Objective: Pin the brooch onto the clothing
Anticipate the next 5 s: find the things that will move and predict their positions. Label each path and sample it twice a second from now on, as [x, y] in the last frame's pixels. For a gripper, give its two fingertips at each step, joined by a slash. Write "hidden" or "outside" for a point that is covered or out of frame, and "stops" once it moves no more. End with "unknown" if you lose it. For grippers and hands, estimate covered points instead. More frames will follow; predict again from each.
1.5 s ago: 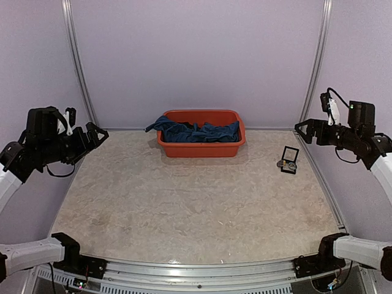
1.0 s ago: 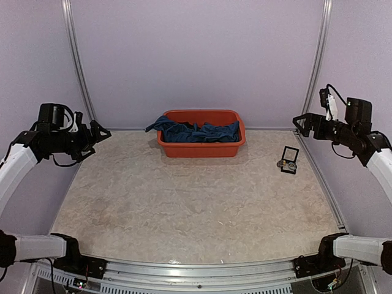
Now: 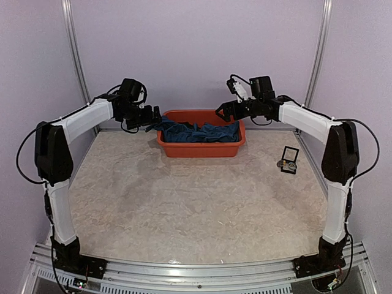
dark blue T-shirt: [195, 132] [195, 132] [195, 132] [195, 132] [195, 132] [194, 131] [193, 125] [192, 125] [192, 133] [189, 173] [190, 175]
robot's left gripper: [141, 125]/[162, 120] [152, 125]/[173, 123] [146, 133]/[166, 130] [143, 131]/[161, 124] [154, 126]/[160, 123] [159, 122]/[160, 122] [162, 96]/[162, 96] [157, 85]/[157, 84] [138, 78]/[139, 78] [130, 129]/[130, 129] [114, 130]/[115, 130]
robot's right gripper: [218, 113]/[234, 108] [210, 130]/[225, 123] [210, 135]/[224, 129] [210, 136]/[224, 130] [214, 136]/[220, 133] [217, 135]/[218, 135] [219, 118]/[219, 118] [227, 113]/[227, 113] [239, 112]/[239, 112] [243, 152]/[243, 152] [259, 146]/[260, 145]

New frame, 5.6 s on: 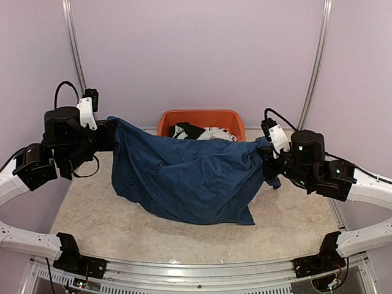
dark blue T-shirt: [189, 175] [197, 187] [200, 189] [200, 189] [200, 189] [201, 186] [203, 184] stops
robot's left gripper: [115, 123]/[116, 123] [137, 147]/[138, 147] [125, 144]/[147, 137] [121, 192]/[139, 184] [125, 197]/[143, 187] [127, 199]/[144, 189] [129, 199]/[148, 191] [141, 201]/[163, 199] [149, 200]/[176, 210] [169, 207]/[190, 222] [164, 209]/[164, 209]
robot's right gripper: [258, 150]/[259, 150] [256, 166]/[256, 166] [241, 163]/[262, 156] [220, 214]/[234, 200] [223, 230]/[235, 219] [226, 234]/[232, 228] [222, 213]/[222, 213] [206, 180]/[206, 180] [210, 164]/[210, 164] stops

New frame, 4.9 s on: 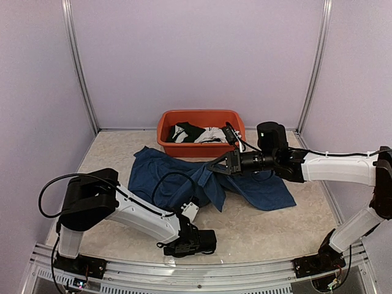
dark blue T-shirt: [203, 183] [206, 185] [208, 188] [206, 196] [201, 206] [199, 210] [199, 210] [199, 210] [196, 204] [193, 196] [193, 195]
robot's left gripper: [166, 208]/[175, 214] [160, 199]/[160, 200] [153, 208]/[154, 208] [176, 221]/[176, 222] [155, 234]/[159, 238] [129, 207]/[150, 212] [130, 211]/[138, 208] [144, 209]/[145, 208] [135, 189]/[136, 189] [123, 170]/[134, 165] [118, 191]/[143, 183]
robot's right gripper: [208, 166]/[208, 166] [211, 174]/[211, 174] [217, 180]/[217, 180] [217, 191]/[217, 191] [227, 213]/[227, 213] [227, 196]/[239, 185] [236, 176]/[241, 174] [237, 177]/[242, 175] [242, 183]/[248, 181] [244, 188]/[252, 186] [206, 229]/[212, 214]

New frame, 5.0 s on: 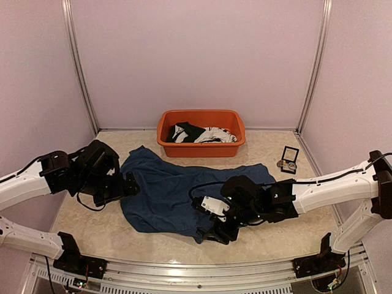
dark blue T-shirt: [193, 195] [193, 195] [193, 195] [193, 195] [193, 195] [191, 195] [187, 197] stops
robot's left gripper: [114, 197]/[139, 189] [109, 199]/[134, 190] [108, 198]/[133, 188] [108, 198]/[133, 188] [107, 199]/[132, 190] [108, 201]/[134, 193] [110, 196]/[137, 195] [129, 211]/[156, 224] [157, 227]/[176, 246] [169, 235]/[182, 254] [170, 237]/[177, 252]
robot's right gripper: [204, 237]/[211, 220] [202, 247]/[210, 231] [199, 246]/[208, 231] [199, 257]/[208, 243] [195, 244]/[206, 230] [190, 236]/[190, 236] [181, 226]/[181, 226] [182, 231]/[182, 231] [192, 231]/[193, 231] [197, 228]/[198, 228] [196, 227]/[197, 227]

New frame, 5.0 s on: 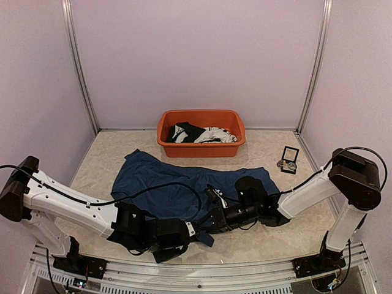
dark blue T-shirt: [186, 198] [186, 198] [186, 198] [187, 200] [189, 204] [189, 204] [189, 204] [189, 205] [189, 205] stops
robot's left gripper: [170, 236]/[177, 252] [170, 236]/[176, 249] [176, 242]/[177, 242] [170, 237]/[171, 237] [147, 242]/[147, 242] [160, 225]/[174, 236] [168, 240]/[184, 248] [164, 250]/[177, 256] [162, 242]/[178, 248] [167, 250]/[176, 254] [161, 256]/[162, 256]
robot's right gripper: [196, 226]/[197, 227] [196, 227]/[197, 227] [199, 226]/[200, 227] [198, 225]/[201, 226] [200, 221]/[209, 219] [216, 200]/[230, 197] [228, 185]/[243, 185] [224, 189]/[238, 189] stops

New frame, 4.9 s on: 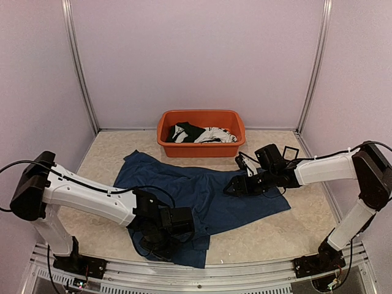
dark blue T-shirt: [187, 207] [187, 212] [187, 217] [187, 217] [187, 217] [188, 214] [188, 211] [184, 216] [177, 221] [174, 223] [174, 223]
robot's left gripper: [165, 256]/[165, 256] [136, 264]/[140, 267] [117, 210]/[142, 211] [121, 193]/[142, 189] [129, 196]/[143, 193] [138, 181]/[141, 181] [139, 172]/[150, 171] [140, 191]/[158, 190] [137, 196]/[152, 195] [137, 197]/[149, 196] [138, 198]/[151, 197]
robot's right gripper: [224, 191]/[238, 191] [226, 191]/[240, 191] [225, 165]/[240, 165] [227, 170]/[241, 170] [227, 179]/[236, 178] [237, 186]/[237, 186] [252, 180]/[252, 180] [222, 191]/[222, 191] [207, 234]/[207, 234] [206, 214]/[220, 203] [219, 198]/[234, 194]

